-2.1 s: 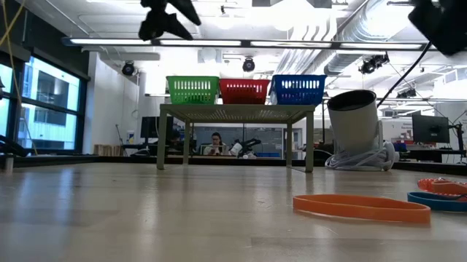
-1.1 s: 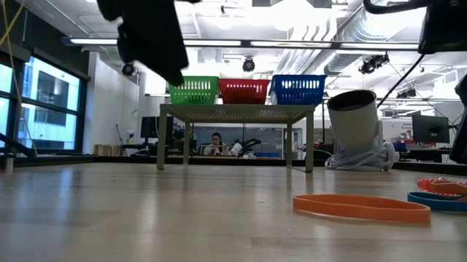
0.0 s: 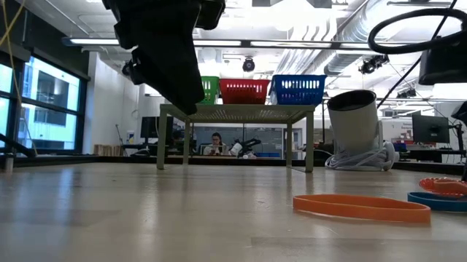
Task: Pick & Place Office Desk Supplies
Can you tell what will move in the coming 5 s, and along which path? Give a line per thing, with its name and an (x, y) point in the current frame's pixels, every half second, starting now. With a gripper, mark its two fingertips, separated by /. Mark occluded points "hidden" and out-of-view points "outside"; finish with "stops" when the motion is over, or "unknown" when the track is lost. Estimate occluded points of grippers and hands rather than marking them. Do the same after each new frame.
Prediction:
orange spiral hair tie: (444, 185) (444, 153) (359, 43) (333, 53) (307, 64) (286, 72) hidden hidden hidden hidden hidden
robot's left gripper: (197, 90)/(204, 77) (191, 90)/(197, 74) (196, 85)/(202, 67) (212, 77)/(218, 58) (213, 76)/(218, 58) (213, 77)/(218, 58) (213, 76)/(218, 58) (213, 76)/(217, 58) (241, 61)/(243, 41) (314, 110)/(320, 102) (327, 150)/(340, 151)
robot's right gripper: outside (456, 154)/(456, 154) (367, 43)/(367, 43) (304, 33)/(304, 33) (293, 64)/(293, 64) (290, 71)/(291, 70) (292, 73)/(297, 69) (298, 41)/(307, 36) outside/(334, 3) outside/(387, 14) outside/(381, 11)

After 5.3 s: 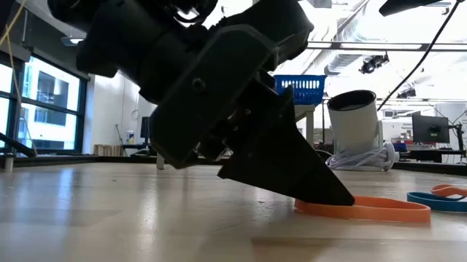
orange rubber wristband: (362, 208) (335, 191) (309, 173) (272, 105) (229, 4) (193, 69) hidden hidden hidden hidden hidden
robot's left gripper: (332, 170)/(345, 178) (329, 196)/(332, 199) (316, 158)/(316, 158) (277, 20)/(277, 20) outside (195, 46)/(195, 46) (195, 65)/(198, 65) (198, 57)/(206, 55) (209, 26)/(217, 15) (218, 36)/(222, 19) (241, 68)/(249, 55)
robot's right gripper: outside/(380, 12) outside/(381, 13) outside/(380, 13) outside/(380, 12) outside/(379, 12) (382, 11)/(380, 27) (379, 24)/(377, 38) (399, 33)/(391, 48) outside outside outside

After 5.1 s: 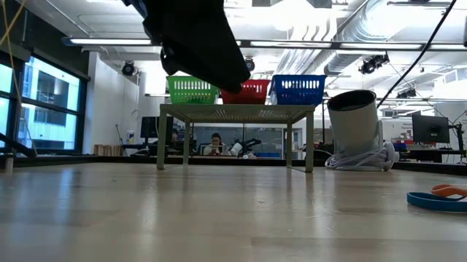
green spiral hair tie: hidden hidden hidden (426, 84) (330, 31) (290, 56) hidden hidden hidden hidden hidden
robot's left gripper: (242, 69)/(249, 56) (242, 69)/(249, 56) (236, 82)/(244, 69) (242, 37)/(251, 1) outside outside outside outside outside (327, 81)/(340, 76) (368, 88)/(389, 81)
robot's right gripper: outside outside outside (404, 67)/(404, 67) (336, 36)/(336, 36) (291, 57)/(292, 57) (289, 81)/(294, 80) (285, 61)/(297, 61) outside outside outside/(433, 25)

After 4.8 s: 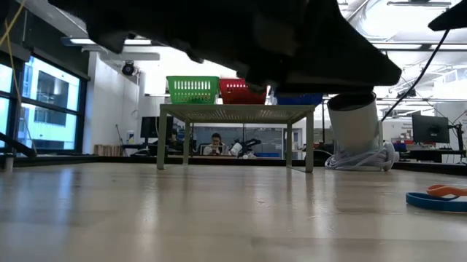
blue rubber wristband: (442, 202) (442, 202) (442, 202) (442, 201) (440, 199) (412, 183) (378, 163) (294, 22) (220, 18) (187, 68) hidden
orange rubber wristband: (453, 192) (453, 192) (453, 192) (453, 192) (454, 190) (451, 187) (447, 183) (454, 197) stops
robot's left gripper: (374, 59)/(398, 47) (384, 108)/(404, 111) (406, 88)/(430, 89) (410, 136)/(440, 137) (411, 172)/(444, 179) (396, 193)/(401, 195) (378, 144)/(378, 144) (301, 7)/(301, 7) outside (193, 49)/(193, 49) (192, 58)/(195, 58)
robot's right gripper: outside/(430, 24) outside/(430, 24) outside/(411, 31) outside/(409, 25) outside/(401, 28) outside/(402, 29) outside/(406, 31) outside/(413, 33) outside/(414, 30) outside/(424, 47) outside/(425, 37)

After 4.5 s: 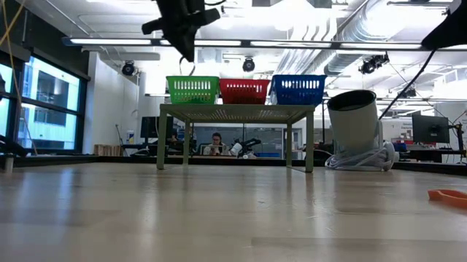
orange rubber wristband: (454, 197) (454, 197) (454, 197) (454, 197) (454, 197) (454, 197) (453, 197) (448, 142) (441, 26) (445, 2) hidden
robot's left gripper: (193, 49)/(193, 49) (192, 58)/(195, 58) (197, 36)/(201, 35) outside (205, 38)/(208, 36) (214, 76)/(217, 76) (217, 74)/(221, 73) (234, 61)/(239, 60) (297, 36)/(304, 30) outside outside
robot's right gripper: outside/(424, 47) outside/(425, 37) outside/(440, 42) outside/(430, 135) (457, 158)/(423, 158) (454, 222)/(419, 200) (445, 226)/(438, 222) (430, 124)/(430, 124) (401, 19)/(401, 19) outside outside

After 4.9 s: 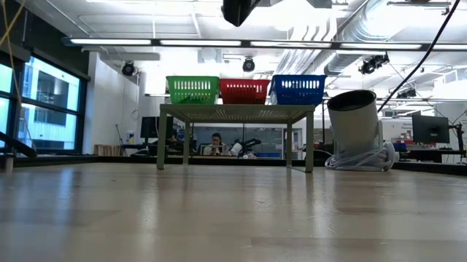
orange rubber wristband: hidden (452, 1) (456, 2) hidden hidden hidden hidden (363, 10) hidden hidden (188, 70)
robot's left gripper: outside outside outside outside outside outside outside outside outside outside (196, 43)/(196, 43)

